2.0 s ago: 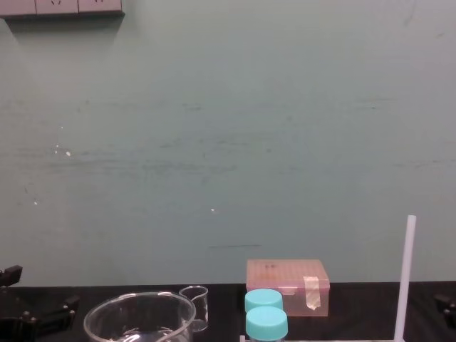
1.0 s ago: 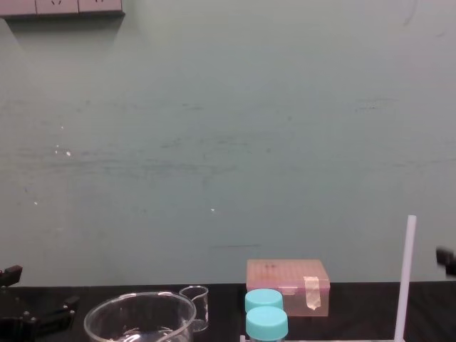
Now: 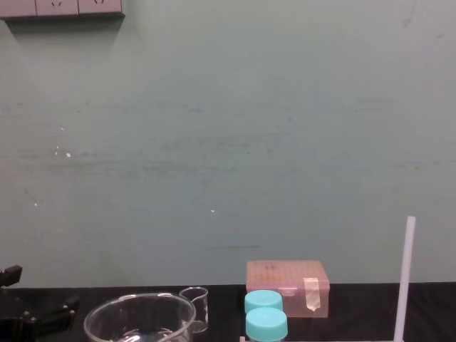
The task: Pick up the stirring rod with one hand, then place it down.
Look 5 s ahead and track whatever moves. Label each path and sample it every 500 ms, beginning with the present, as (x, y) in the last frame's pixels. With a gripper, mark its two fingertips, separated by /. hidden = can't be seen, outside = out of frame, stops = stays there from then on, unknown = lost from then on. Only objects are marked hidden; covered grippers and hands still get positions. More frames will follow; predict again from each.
white stirring rod: (401, 315) (401, 315) (401, 315) (401, 315) (401, 315) (401, 315) (401, 315) (401, 315) (403, 316) (402, 308) (403, 257)
right black gripper: outside (422, 271)/(419, 274) (408, 273)/(407, 276) (397, 266)/(393, 264) (394, 261)/(389, 258) (394, 260)/(388, 257) (395, 261)/(388, 256) (396, 261)/(389, 256) (398, 259)/(396, 259) (398, 249)/(397, 250) (399, 194)/(398, 194)

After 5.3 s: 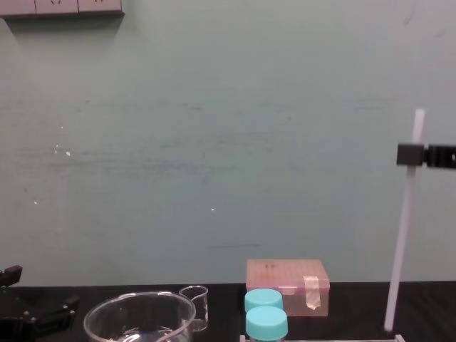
white stirring rod: (404, 220) (383, 189) (365, 163) (359, 164) (359, 164) (358, 164) (358, 164) (358, 164) (358, 164) (358, 164) (353, 151)
right black gripper: (400, 155)/(399, 155) (377, 131)/(376, 132) (357, 112)/(356, 113) (352, 113)/(350, 114) (351, 114)/(350, 114) (351, 114)/(350, 114) (351, 114)/(350, 114) (351, 113)/(350, 114) (351, 113)/(350, 114) (351, 113)/(350, 114) (347, 99)/(346, 99)

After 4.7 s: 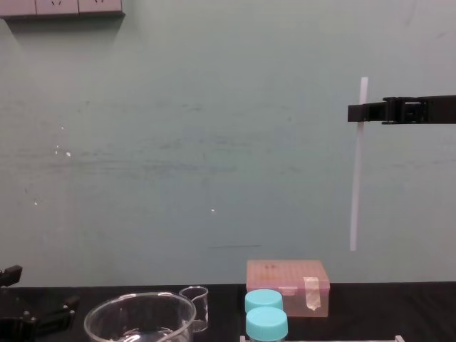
white stirring rod: (358, 164) (350, 143) (405, 143) (405, 179) (405, 215) (401, 245) (393, 265) (393, 282) (393, 296) (393, 309) (390, 315)
right black gripper: (351, 113)/(350, 114) (345, 90)/(343, 90) (398, 80)/(396, 80) (396, 115)/(394, 116) (394, 149)/(392, 152) (388, 180)/(387, 183) (380, 202)/(379, 206) (380, 221)/(378, 225) (379, 236)/(378, 240) (379, 251)/(378, 256) (375, 259)/(375, 264)

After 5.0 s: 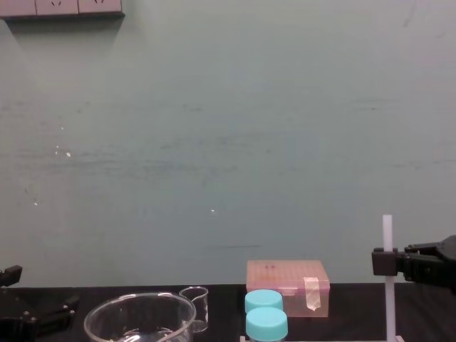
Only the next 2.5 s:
white stirring rod: (390, 315) (386, 315) (373, 316) (370, 316) (374, 315) (378, 314)
right black gripper: (375, 259)/(375, 264) (374, 256)/(370, 265) (377, 251)/(366, 270) (380, 227)/(368, 244) (382, 189)/(375, 199) (385, 151)/(381, 154)

